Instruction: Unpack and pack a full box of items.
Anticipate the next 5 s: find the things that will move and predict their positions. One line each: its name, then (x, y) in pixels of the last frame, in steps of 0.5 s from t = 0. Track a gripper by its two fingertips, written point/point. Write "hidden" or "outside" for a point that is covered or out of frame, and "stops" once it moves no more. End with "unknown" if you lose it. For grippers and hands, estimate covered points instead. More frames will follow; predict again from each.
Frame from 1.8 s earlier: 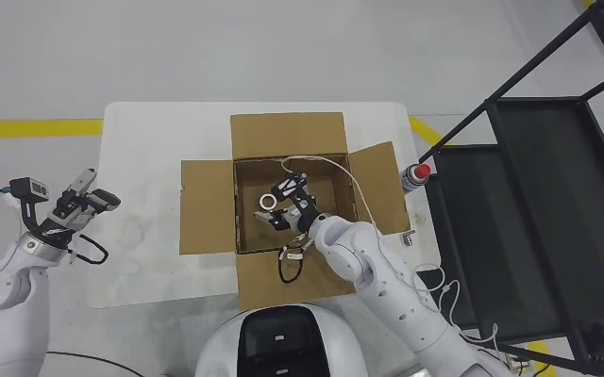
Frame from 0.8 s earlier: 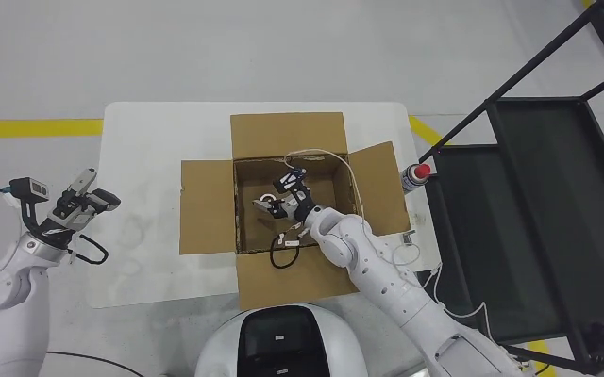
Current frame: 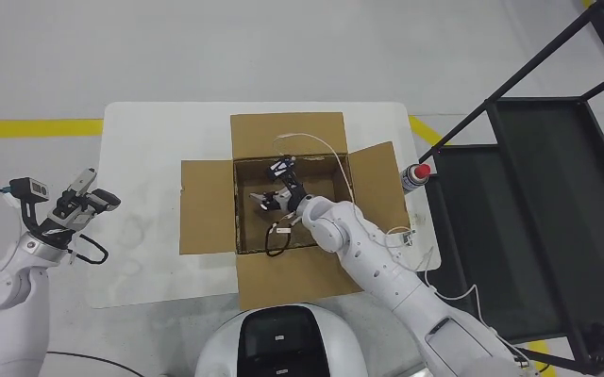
white tape roll: (268, 202) (268, 201) (268, 201) (268, 201) (267, 194) (267, 188) (267, 182) (270, 178) (273, 175) (298, 174) (358, 179)
robot's right gripper: (248, 199)/(284, 175) (258, 198)/(284, 183) (261, 200)/(278, 190) (268, 198)/(268, 197) (261, 189)/(262, 189) (263, 180)/(264, 180) (266, 177)/(267, 177) (266, 177)/(267, 177) (266, 177)/(267, 177) (306, 160)/(307, 160) (370, 174)/(370, 174)

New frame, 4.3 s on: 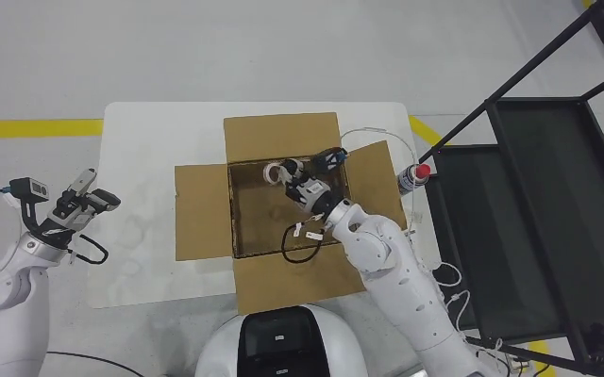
white tape roll: (275, 172) (334, 177) (380, 188) (406, 209) (431, 230) (420, 243) (404, 246) (391, 254) (389, 249) (395, 247) (396, 249)
robot's right gripper: (275, 168)/(276, 168) (358, 168)/(359, 168) (370, 174)/(370, 174) (397, 181)/(398, 181) (440, 222)/(441, 222) (426, 237)/(426, 237) (400, 243)/(400, 243) (393, 248)/(394, 248) (385, 245)/(399, 241) (383, 260)/(423, 246) (385, 249)/(404, 247)

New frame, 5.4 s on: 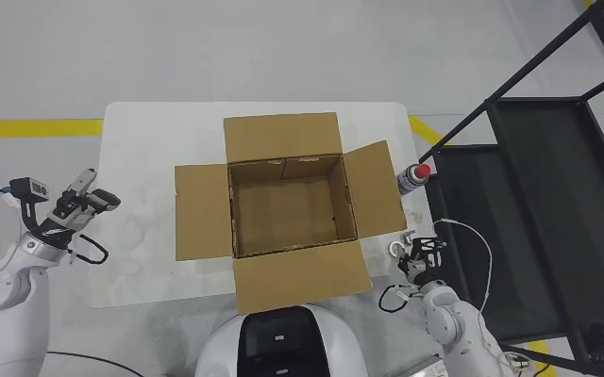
robot's right gripper: (392, 246)/(409, 246) (393, 246)/(404, 246) (394, 247)/(397, 247) (397, 244)/(398, 244) (397, 239)/(397, 239) (395, 240)/(396, 240) (391, 244)/(393, 244) (384, 243)/(400, 242) (385, 244)/(395, 243) (392, 241)/(392, 241) (405, 232)/(406, 232)

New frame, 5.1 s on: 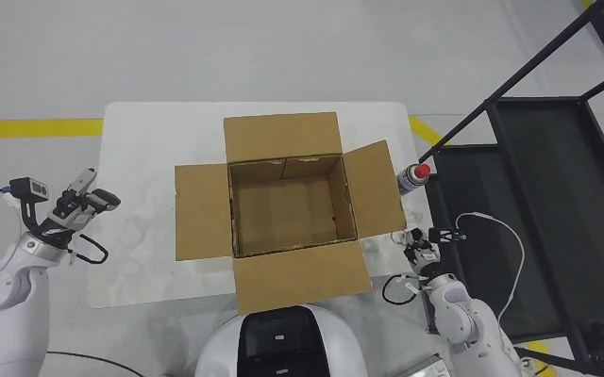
robot's right gripper: (404, 231)/(404, 231) (419, 208)/(419, 208) (409, 219)/(409, 219) (375, 238)/(406, 223) (372, 244)/(414, 222) (374, 238)/(413, 215) (386, 235)/(404, 222) (385, 229)/(400, 220) (388, 229)/(404, 220) (388, 228)/(399, 221) (392, 223)/(392, 222)

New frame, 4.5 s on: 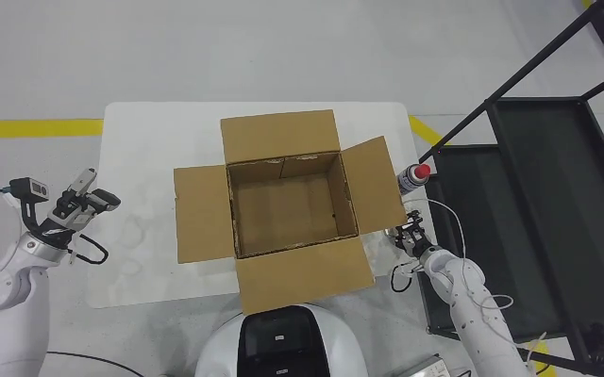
white tape roll: (393, 231) (392, 235) (391, 238) (390, 242) (394, 238) (413, 220) (408, 198) (359, 200) (312, 215) (295, 220) (294, 224)
robot's right gripper: (388, 228)/(399, 221) (392, 223)/(392, 222) (396, 226)/(396, 225) (390, 237)/(390, 237) (393, 235)/(394, 234) (416, 214)/(416, 214) (417, 188)/(418, 188) (355, 195)/(356, 195) (310, 206)/(311, 205) (295, 215)/(321, 188) (343, 256)/(377, 203)

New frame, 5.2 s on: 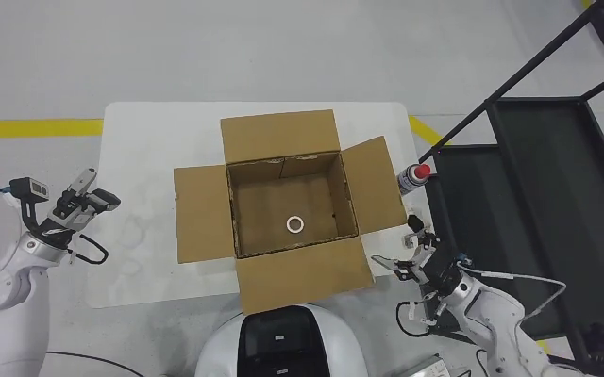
metal T-shaped pipe fitting: (409, 240) (409, 240) (409, 240) (409, 240) (410, 240) (415, 235) (427, 216) (401, 185) (342, 202) (282, 220) (311, 216)
robot's right gripper: (369, 262)/(407, 214) (392, 257)/(434, 229) (391, 252)/(432, 235) (397, 244)/(418, 238) (399, 242)/(413, 238) (406, 236)/(407, 236) (417, 217)/(418, 217) (389, 189)/(390, 189) (305, 203)/(306, 202) (284, 220)/(309, 195) (368, 207)/(414, 173)

